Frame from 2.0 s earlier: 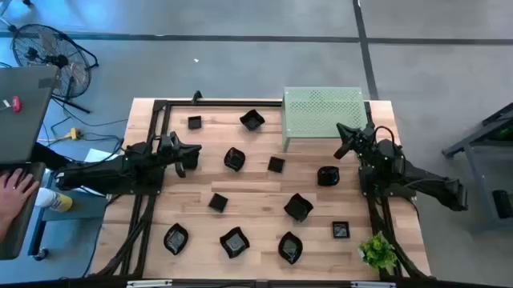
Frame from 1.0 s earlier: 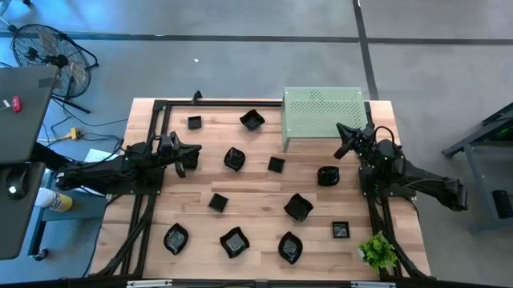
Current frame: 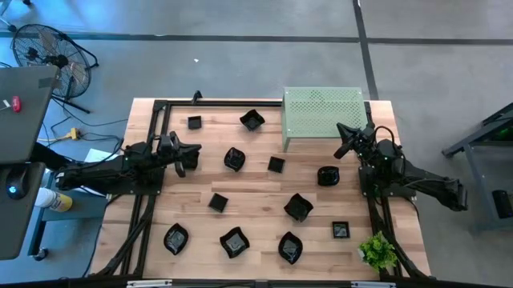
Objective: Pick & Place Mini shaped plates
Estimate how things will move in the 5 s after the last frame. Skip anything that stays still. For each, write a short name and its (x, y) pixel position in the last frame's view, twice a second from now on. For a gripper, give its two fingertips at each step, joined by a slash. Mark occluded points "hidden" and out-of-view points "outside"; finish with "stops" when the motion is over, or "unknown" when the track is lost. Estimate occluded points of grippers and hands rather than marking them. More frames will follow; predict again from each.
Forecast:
black wavy square dish: (298, 208) (298, 208) (298, 208) (298, 208) (298, 208) (298, 208) (298, 208) (297, 207) (305, 172) (316, 127) (325, 124)
robot's left gripper: (202, 147)/(202, 147) (201, 146)/(201, 146) (200, 143)/(200, 143) (198, 138)/(198, 138) stops
robot's right gripper: (336, 124)/(337, 124) (337, 124)/(337, 124) (344, 116)/(344, 116) (341, 121)/(341, 121) (326, 167)/(326, 167) (314, 200)/(316, 196) (303, 204)/(304, 201) (301, 201)/(301, 201) (305, 184)/(305, 184) (325, 119)/(325, 119) (331, 101)/(331, 101)

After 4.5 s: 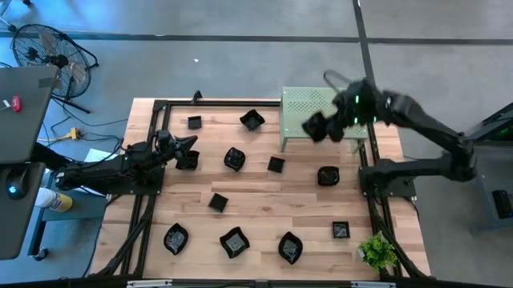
black wavy square dish: (316, 127) (325, 124) (335, 121) (344, 118) (347, 121) stops
robot's left gripper: (197, 138)/(197, 138) (197, 138)/(197, 138) (197, 138)/(197, 138) (197, 138)/(197, 138) (197, 138)/(197, 138) (197, 138)/(197, 138) (201, 142)/(201, 142) (204, 146)/(204, 146) (212, 168)/(212, 168) (209, 195)/(212, 199) (211, 196)/(213, 198)
robot's right gripper: (325, 119)/(325, 119) (331, 101)/(331, 101) (348, 109)/(348, 109) (350, 112)/(350, 112) (353, 113)/(354, 112) (354, 113)/(354, 112) (340, 135)/(340, 135) (315, 166)/(315, 166) (312, 177)/(312, 177) stops

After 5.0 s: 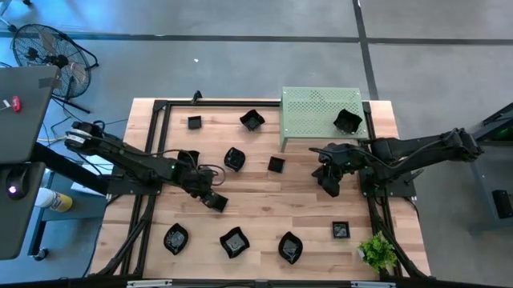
small black square dish: (218, 202) (225, 183) (233, 163) (242, 144) (253, 134) (262, 126) (294, 120) (311, 117) (307, 121) stops
robot's left gripper: (211, 196)/(213, 198) (212, 198)/(215, 200) (220, 188)/(220, 188) (240, 132)/(241, 133) (251, 122)/(252, 122) (253, 123)/(254, 123) (242, 113)/(245, 116) (246, 128)/(246, 128) (246, 129)/(246, 129) (242, 132)/(242, 132) (238, 135)/(238, 135)
robot's right gripper: (312, 176)/(312, 176) (312, 176)/(312, 176) (307, 174)/(307, 174) (279, 147)/(279, 146) (262, 129)/(266, 126) (266, 124)/(266, 124) (302, 115)/(302, 115) (316, 115)/(316, 115) (313, 118)/(315, 119) (317, 129)/(318, 128) (320, 180)/(320, 180)

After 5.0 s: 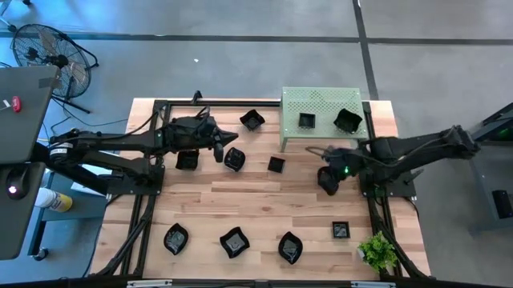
black leaf-shaped dish: (290, 248) (290, 248) (290, 248) (290, 248) (287, 242) (281, 211) (293, 123) (315, 92) (319, 94) (321, 97) (323, 98)
robot's left gripper: (238, 135)/(238, 135) (238, 140)/(238, 140) (237, 143)/(237, 143) (237, 144)/(237, 144) (234, 140)/(234, 140) (217, 127)/(217, 127) stops
robot's right gripper: (320, 180)/(320, 180) (302, 222)/(304, 220) (294, 238)/(296, 234) (293, 237)/(293, 235) (290, 235)/(290, 235) (287, 206)/(287, 206) (302, 118)/(302, 118) (334, 94)/(334, 94) (329, 97)/(329, 97) (334, 101)/(334, 101) (335, 99)/(337, 102)

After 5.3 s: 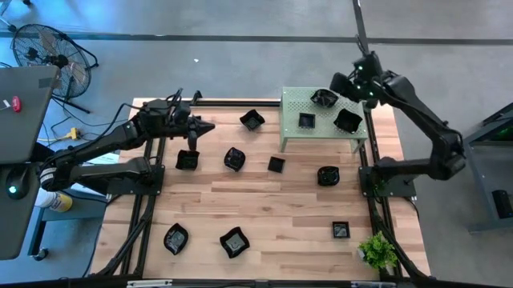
black leaf-shaped dish: (235, 159) (235, 159) (235, 159) (235, 159) (235, 159) (240, 148) (246, 135) (250, 128) (251, 125) (267, 117) (306, 100)
robot's left gripper: (215, 126)/(215, 126) (219, 131)/(219, 131) (227, 142)/(229, 143) (224, 148)/(229, 150) (225, 155)/(227, 156) (229, 151)/(230, 151) (236, 130)/(236, 130) (240, 121)/(240, 121) (241, 120)/(241, 120) (236, 118)/(239, 120) (238, 123)/(238, 123)
robot's right gripper: (337, 93)/(340, 94) (316, 109)/(317, 109) (316, 120)/(316, 119) (314, 121)/(314, 121) (314, 121)/(314, 121) (313, 119)/(314, 119) (289, 127)/(290, 126) (265, 128)/(269, 126) (262, 122)/(262, 122) (273, 114)/(273, 114) (318, 89)/(318, 89)

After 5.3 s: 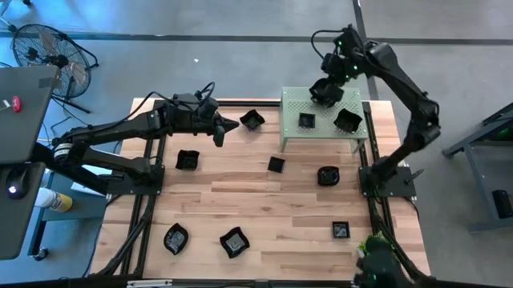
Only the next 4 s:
robot's left gripper: (238, 124)/(238, 124) (237, 126)/(237, 126) (237, 126)/(237, 126) (237, 126)/(237, 126) (240, 136)/(240, 136) (239, 137)/(239, 137) (238, 141)/(238, 141) stops
robot's right gripper: (327, 81)/(327, 81) (324, 84)/(324, 84) (327, 86)/(327, 84) (324, 86)/(325, 84) (303, 104)/(303, 104) (298, 160)/(298, 160) (336, 218)/(336, 217) (340, 224)/(340, 219) (341, 225)/(340, 223)

